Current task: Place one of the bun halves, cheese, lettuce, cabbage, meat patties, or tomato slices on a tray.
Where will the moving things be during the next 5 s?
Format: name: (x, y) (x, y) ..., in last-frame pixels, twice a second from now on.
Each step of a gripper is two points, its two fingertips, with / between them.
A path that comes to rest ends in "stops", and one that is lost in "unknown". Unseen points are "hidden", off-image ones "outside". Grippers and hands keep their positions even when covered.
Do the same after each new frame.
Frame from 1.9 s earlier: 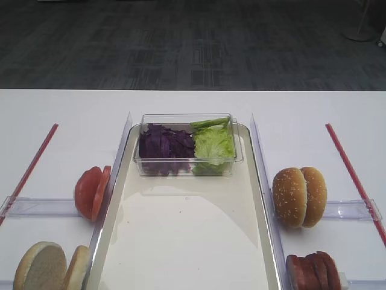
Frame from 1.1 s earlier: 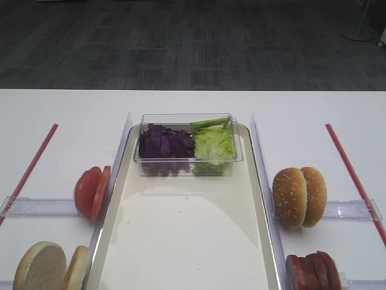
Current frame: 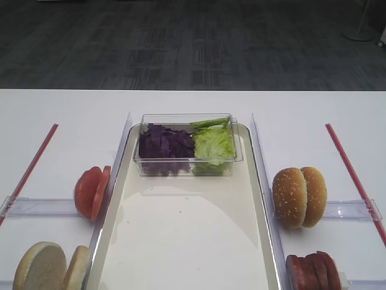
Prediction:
robot's left gripper: outside outside outside outside outside outside/(23, 269) (36, 256)/(67, 271) (49, 275)/(81, 281) (61, 275)/(93, 279) (65, 278)/(95, 283) (64, 279)/(93, 284)

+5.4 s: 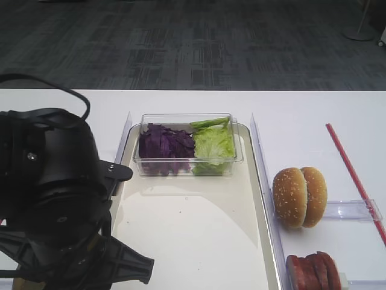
plain bottom bun half: hidden hidden hidden hidden hidden (92, 271) (122, 249) (151, 227) (176, 216) (188, 220) (184, 217)
robot's left gripper: (62, 279)/(92, 285) (61, 276)/(86, 282) (63, 278)/(77, 281) (61, 279)/(71, 282) (78, 252)/(88, 255) (82, 255)/(92, 257) (107, 241)/(117, 243) (143, 215)/(152, 215) (166, 209)/(172, 207) (177, 211)/(183, 207) (172, 210)/(178, 206)

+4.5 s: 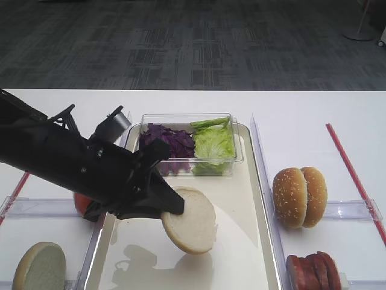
plain bottom bun half: (189, 220) (184, 217) (181, 215) (188, 217) (189, 226) (182, 233) (177, 237) (175, 239) (172, 241) stops
robot's left gripper: (177, 212)/(182, 207) (172, 210)/(178, 206) (169, 206)/(174, 202) (173, 210)/(179, 206) (179, 220)/(184, 216) (170, 226)/(186, 218) (163, 233)/(187, 223) (156, 238)/(180, 228) (146, 235)/(171, 227) (139, 234)/(165, 227) (121, 232)/(149, 228)

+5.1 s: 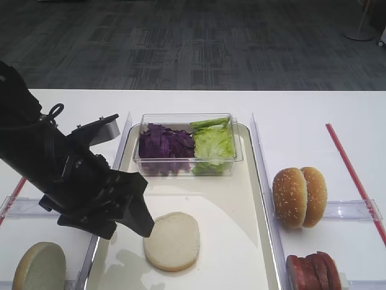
robot's left gripper: (118, 234)/(146, 231) (86, 227)/(115, 230) (49, 223)/(79, 231) (16, 218)/(46, 230) outside/(20, 213) outside outside outside outside outside outside

